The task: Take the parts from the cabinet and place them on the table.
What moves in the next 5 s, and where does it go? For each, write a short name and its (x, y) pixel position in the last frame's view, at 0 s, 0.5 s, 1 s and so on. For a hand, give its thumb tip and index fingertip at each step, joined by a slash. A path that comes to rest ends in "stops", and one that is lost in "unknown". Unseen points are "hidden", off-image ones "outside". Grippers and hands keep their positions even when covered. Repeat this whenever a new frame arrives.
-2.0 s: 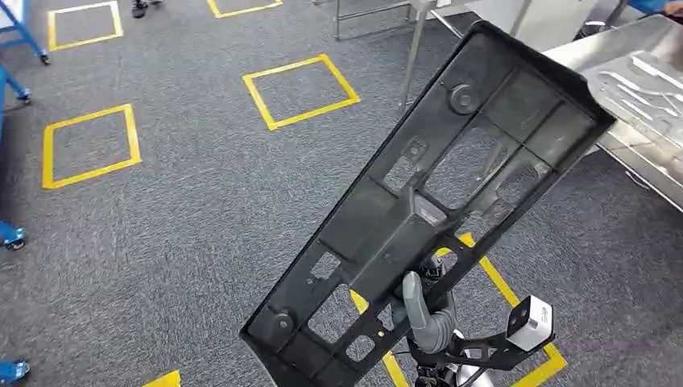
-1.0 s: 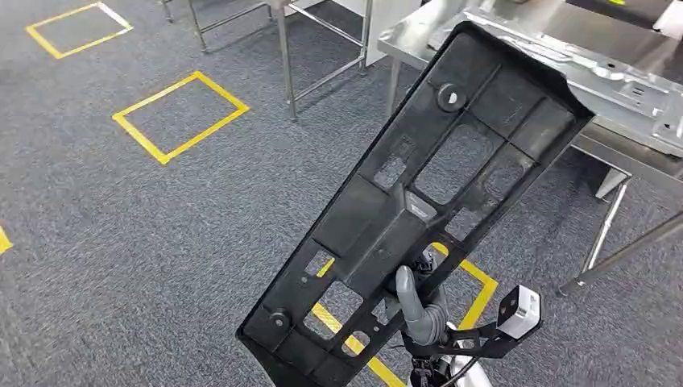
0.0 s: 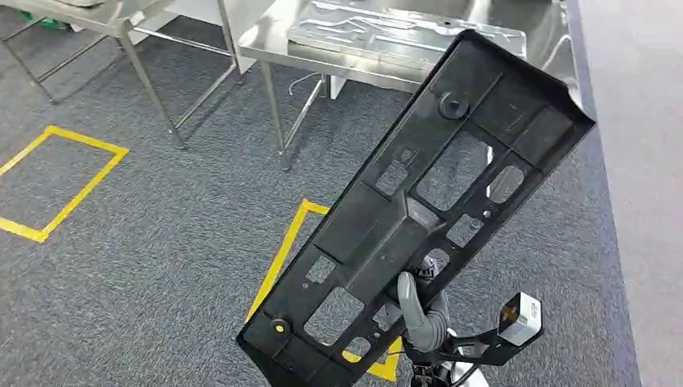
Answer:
black plastic license plate holder: (414, 216) (417, 219) (418, 215) (422, 213) (457, 175) (487, 137) (509, 96) (520, 60) (517, 49) (501, 65) (467, 57)
right robot hand: (406, 276)/(428, 262) (410, 278)/(431, 264) (410, 274)/(431, 260) (411, 270)/(432, 257) (425, 248)/(454, 233) (449, 218)/(482, 202) (487, 176)/(519, 158) (514, 133)/(546, 114) (519, 112)/(550, 88) (509, 101)/(524, 72) (493, 93)/(496, 63)

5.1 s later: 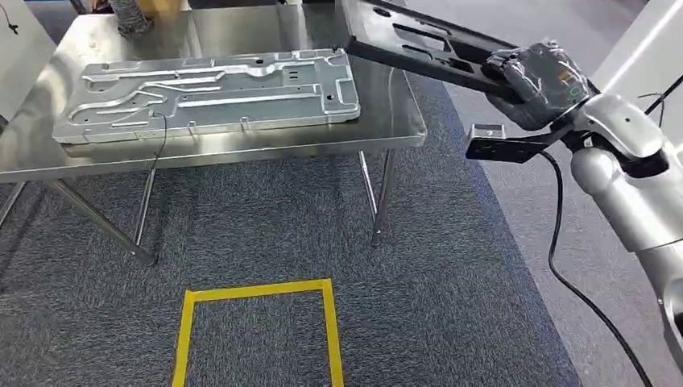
black plastic license plate holder: (459, 53) (395, 79) (333, 112) (312, 128) (291, 143) (289, 146) (288, 149) (283, 152) (282, 172) (285, 192) (289, 204)
right robot hand: (490, 92)/(491, 61) (425, 109)/(417, 81) (352, 137)/(345, 118) (331, 148)/(321, 128) (311, 158)/(298, 139) (304, 160)/(292, 142) (299, 162)/(288, 146) (295, 165)/(284, 149) (298, 171)/(270, 145) (305, 162)/(270, 118) (310, 139)/(281, 80)

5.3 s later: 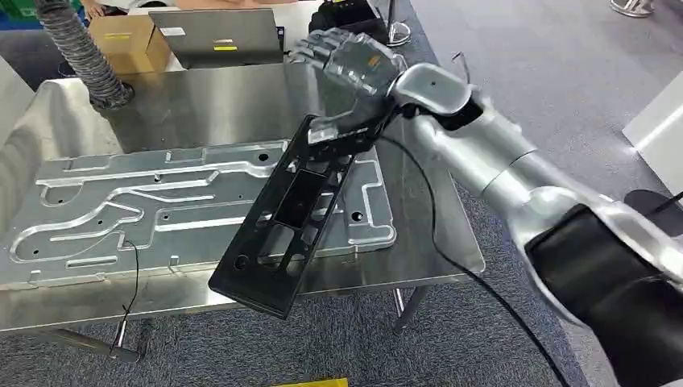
robot's right hand: (312, 75) outside outside outside outside outside outside outside outside outside outside

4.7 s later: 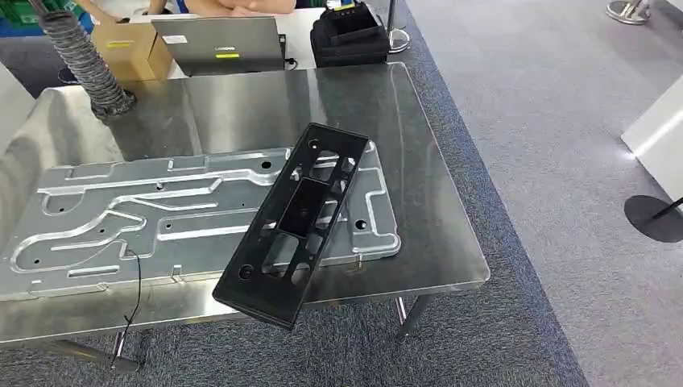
black plastic license plate holder: (298, 219) (298, 219) (290, 219) (266, 219) (275, 220) (270, 219) (260, 210) (269, 196) (267, 190) (271, 180) (262, 162)

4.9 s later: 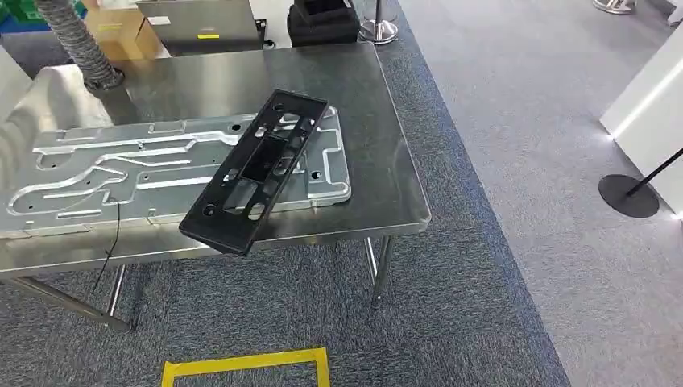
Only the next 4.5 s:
black plastic license plate holder: (258, 167) (275, 145) (276, 138) (276, 137) (275, 135) (271, 131) (272, 129) (273, 128) stops

